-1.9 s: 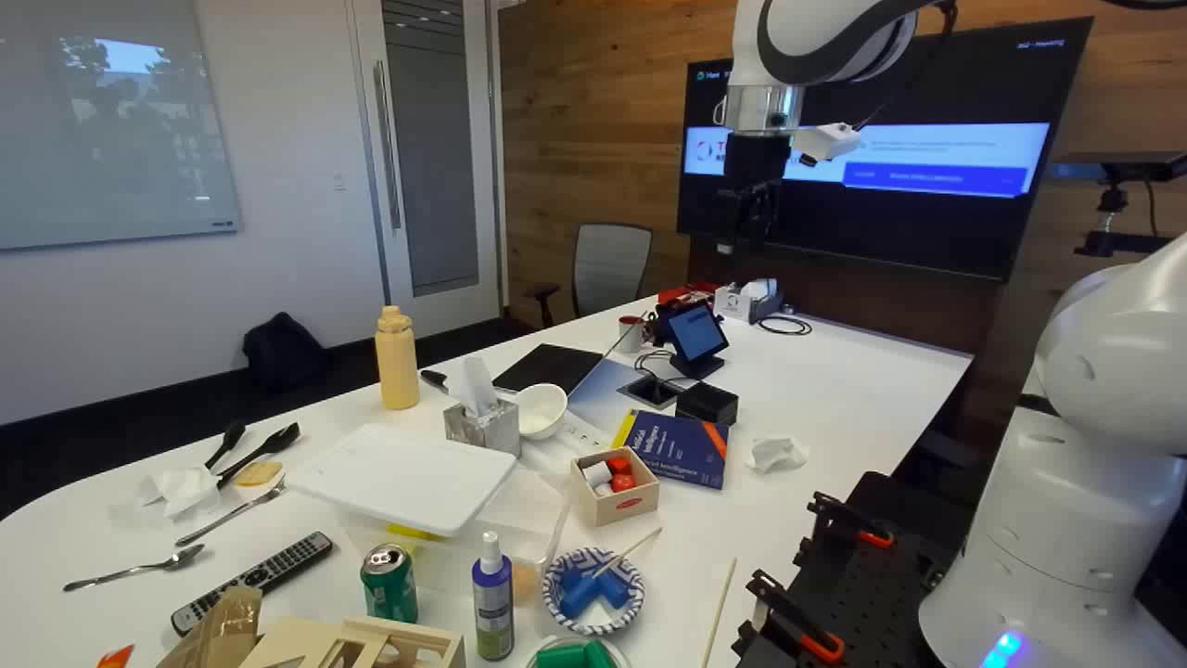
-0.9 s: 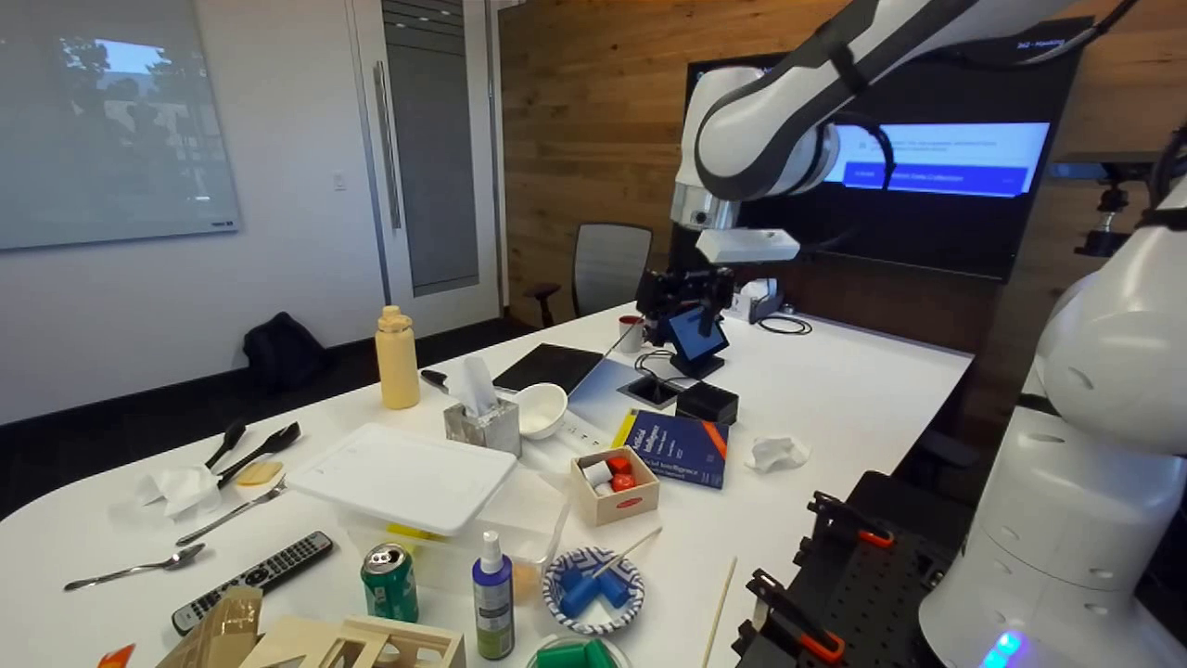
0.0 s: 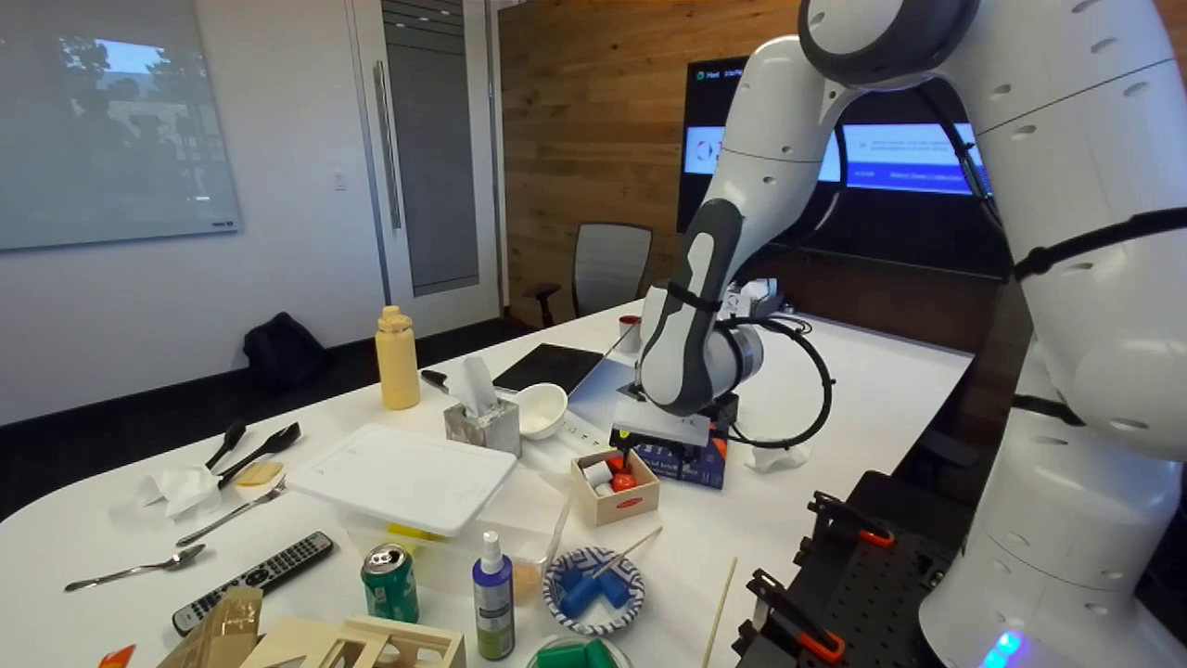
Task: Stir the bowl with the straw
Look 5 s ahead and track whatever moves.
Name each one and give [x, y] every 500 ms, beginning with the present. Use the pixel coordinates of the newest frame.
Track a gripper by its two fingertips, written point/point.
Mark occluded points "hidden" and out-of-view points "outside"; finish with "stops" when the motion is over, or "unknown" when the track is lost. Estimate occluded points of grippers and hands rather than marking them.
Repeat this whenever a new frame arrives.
gripper: [676, 475]/[627, 465] [671, 503]/[623, 487] [678, 543]/[629, 525] [693, 536]/[646, 520] [687, 542]/[641, 525] [677, 544]/[647, 534] [660, 537]/[656, 536] [660, 519]/[657, 519] [643, 475]/[640, 475] [618, 454]/[614, 454] [616, 467]/[613, 467]

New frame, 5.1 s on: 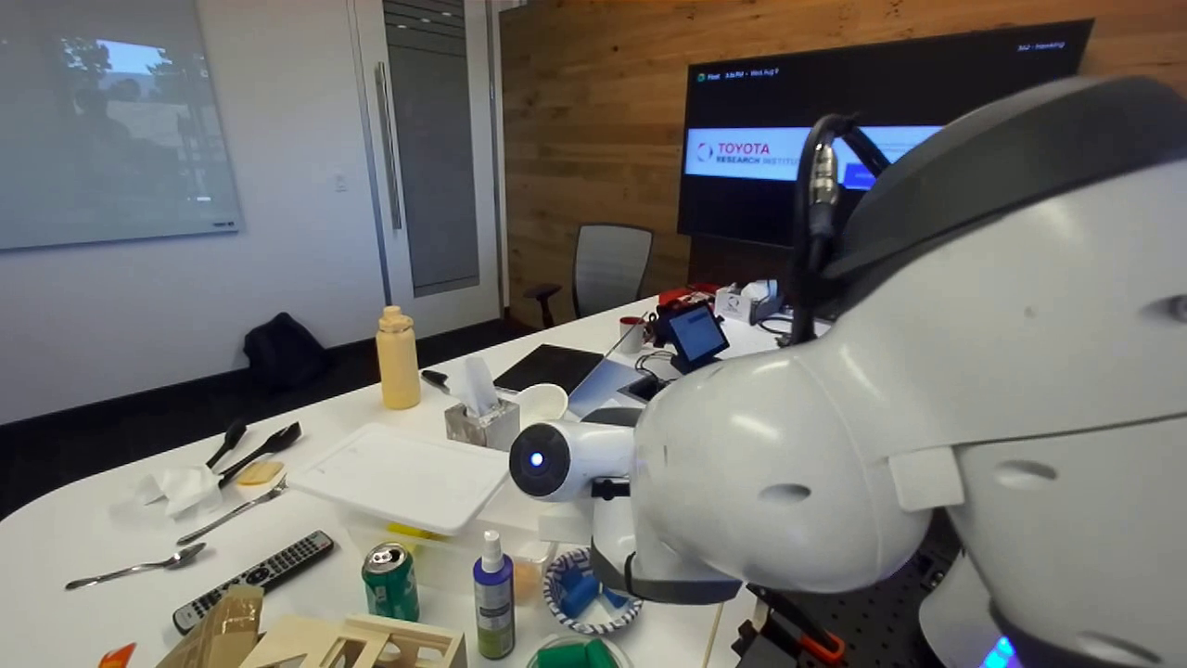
blue and white patterned bowl: [592, 590] [594, 585] [597, 580] [599, 582] [595, 594] [595, 592] [595, 593] [595, 593] [597, 594] [611, 596] [625, 598]
blue blocks: [590, 590] [590, 587] [590, 585] [597, 587] [594, 601] [595, 596] [595, 596] [595, 596] [597, 596] [610, 597] [622, 598]
gripper: [613, 462]/[610, 462] [599, 455]/[596, 455] [590, 456]/[587, 456] [613, 462]/[610, 462] [603, 476]/[600, 476] [604, 458]/[601, 457] [616, 428]/[613, 428] [609, 440]/[606, 440] [598, 464]/[595, 464] [608, 470]/[605, 471] [633, 465]/[630, 465]

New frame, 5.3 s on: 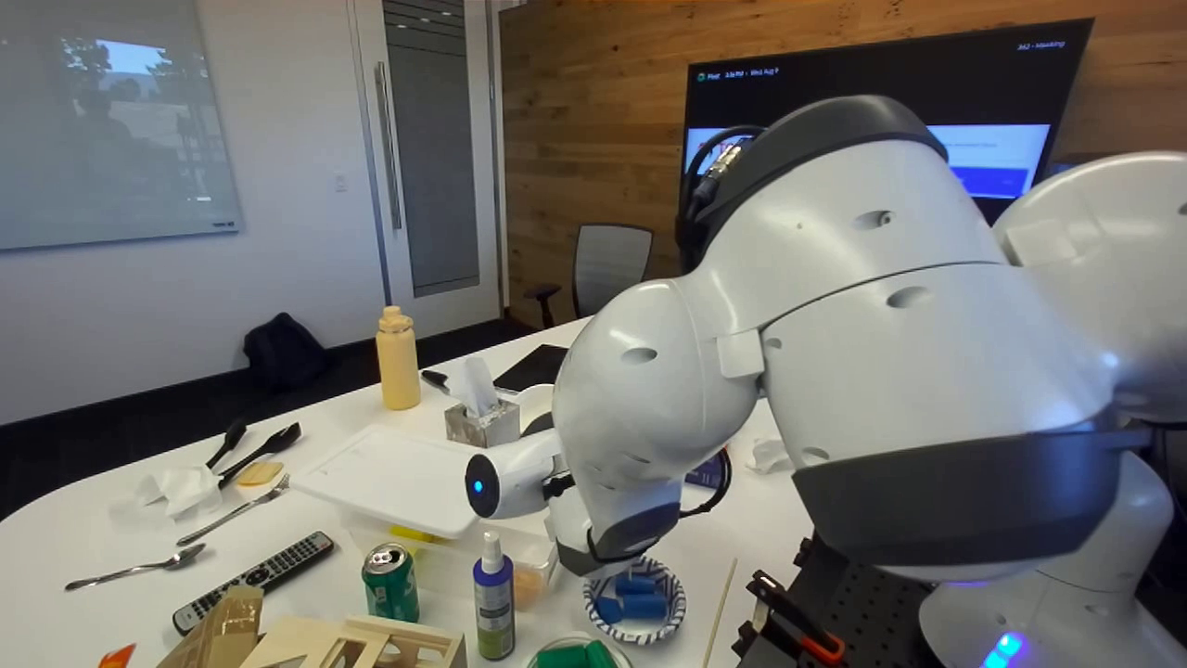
gripper: [635, 454]/[632, 455] [622, 460]/[619, 460] [628, 469]/[625, 470] [646, 458]/[643, 458] [641, 461]/[638, 461] [645, 464]/[642, 464] [667, 464]/[664, 464] [688, 507]/[685, 506] [673, 540]/[670, 539] [683, 550]/[661, 537] [682, 554]/[643, 529]

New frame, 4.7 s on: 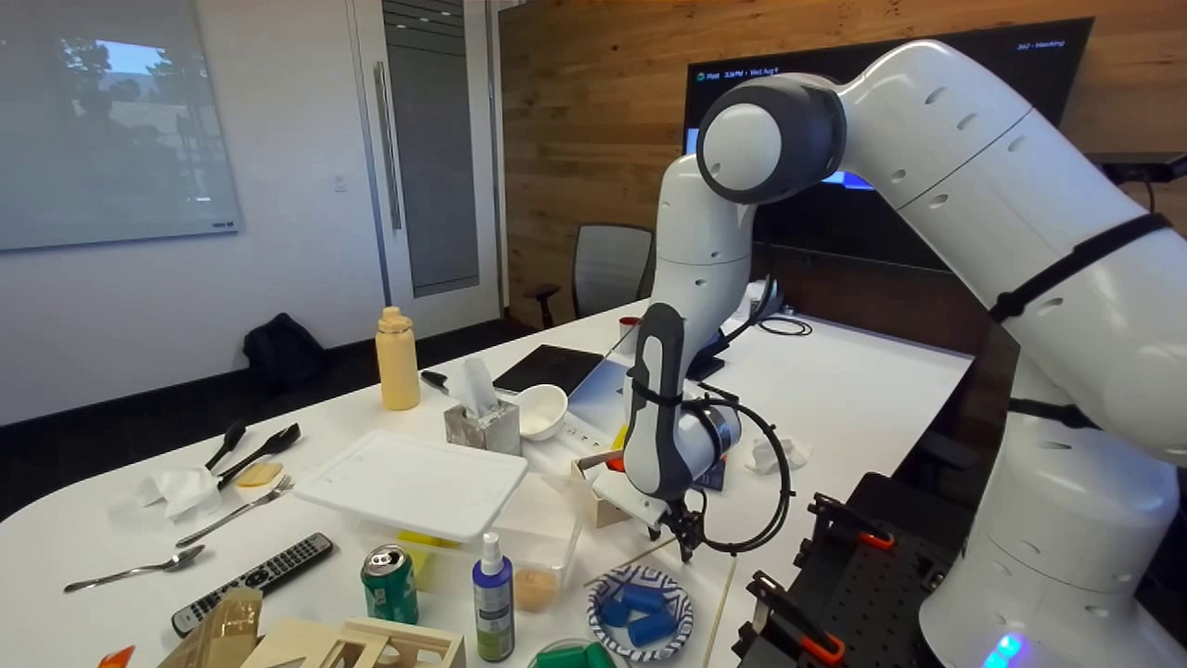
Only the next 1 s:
gripper: [686, 553]/[657, 536] [677, 552]/[637, 528] [663, 539]/[624, 515]

